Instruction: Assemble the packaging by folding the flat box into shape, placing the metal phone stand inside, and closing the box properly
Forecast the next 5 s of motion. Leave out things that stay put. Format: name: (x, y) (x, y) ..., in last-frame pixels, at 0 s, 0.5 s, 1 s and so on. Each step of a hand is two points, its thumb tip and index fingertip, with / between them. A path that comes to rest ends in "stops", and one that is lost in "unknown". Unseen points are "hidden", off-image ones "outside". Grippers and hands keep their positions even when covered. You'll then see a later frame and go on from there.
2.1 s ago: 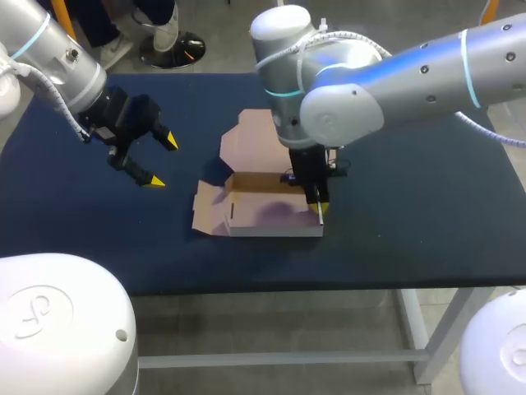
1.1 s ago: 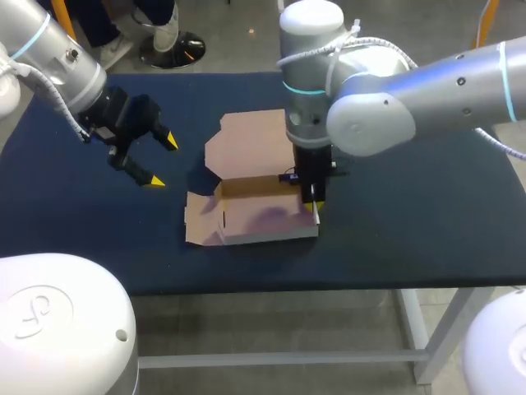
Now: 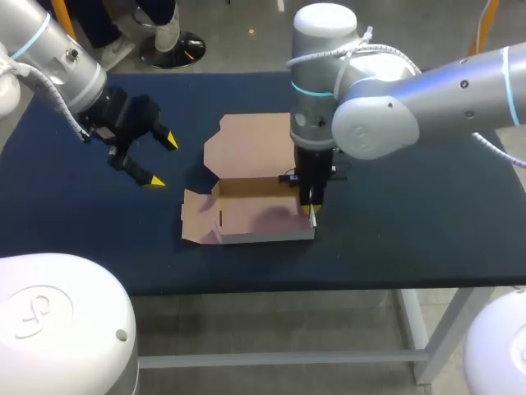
robot's left gripper: (163, 163) (163, 163) (165, 160) (166, 169) (164, 173) (160, 181) (168, 201) (175, 209) (181, 212) (188, 208) (200, 197)

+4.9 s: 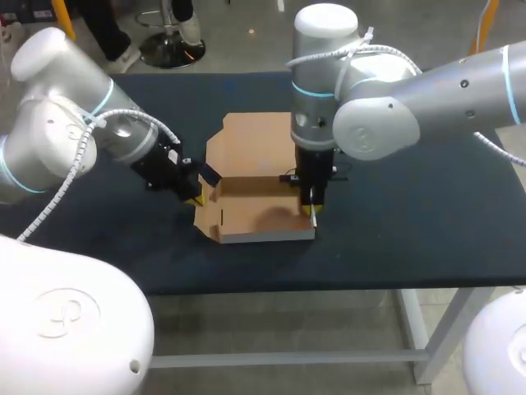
robot's left gripper: (197, 199) (208, 195) (188, 191) (160, 199) (161, 208) (170, 217) (186, 215) (195, 210) (202, 207) stops

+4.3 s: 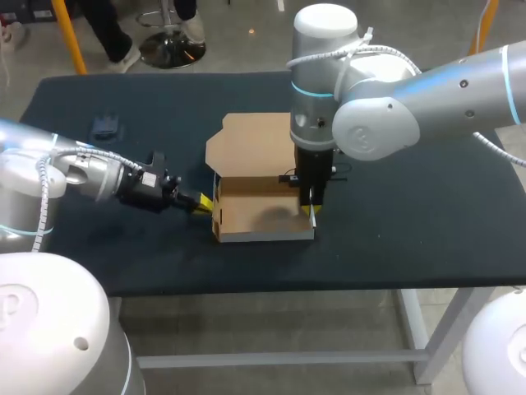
robot's left gripper: (204, 207) (203, 206) (210, 205) (215, 204) (216, 205) (219, 205) stops

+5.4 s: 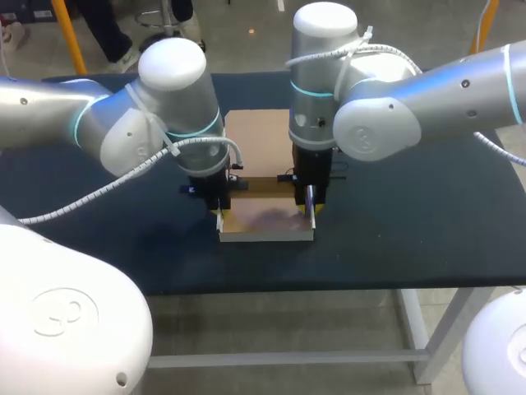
robot's left gripper: (220, 209) (221, 210) (221, 210) (218, 210) (215, 210) (212, 209) (213, 209) (217, 207) (213, 210) (215, 205) (206, 201)
robot's right gripper: (312, 208) (312, 208) (327, 202) (345, 208) (354, 213) (371, 215) (373, 217) (373, 217) (372, 216) (371, 216) (375, 213)

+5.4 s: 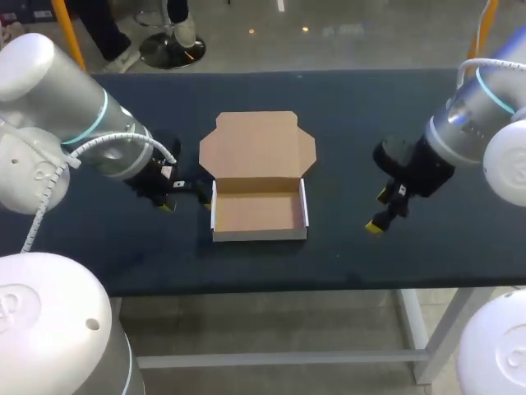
human hand: outside outside outside outside outside outside outside outside outside (396, 57)/(404, 63) (379, 43)/(387, 49)
robot's left gripper: (188, 203) (160, 206) (138, 204) (128, 202) (128, 207) (129, 209) (123, 206) (122, 203) (119, 196) (108, 192) (102, 187)
robot's right gripper: (380, 211) (398, 209) (421, 209) (443, 211) (452, 209) stops

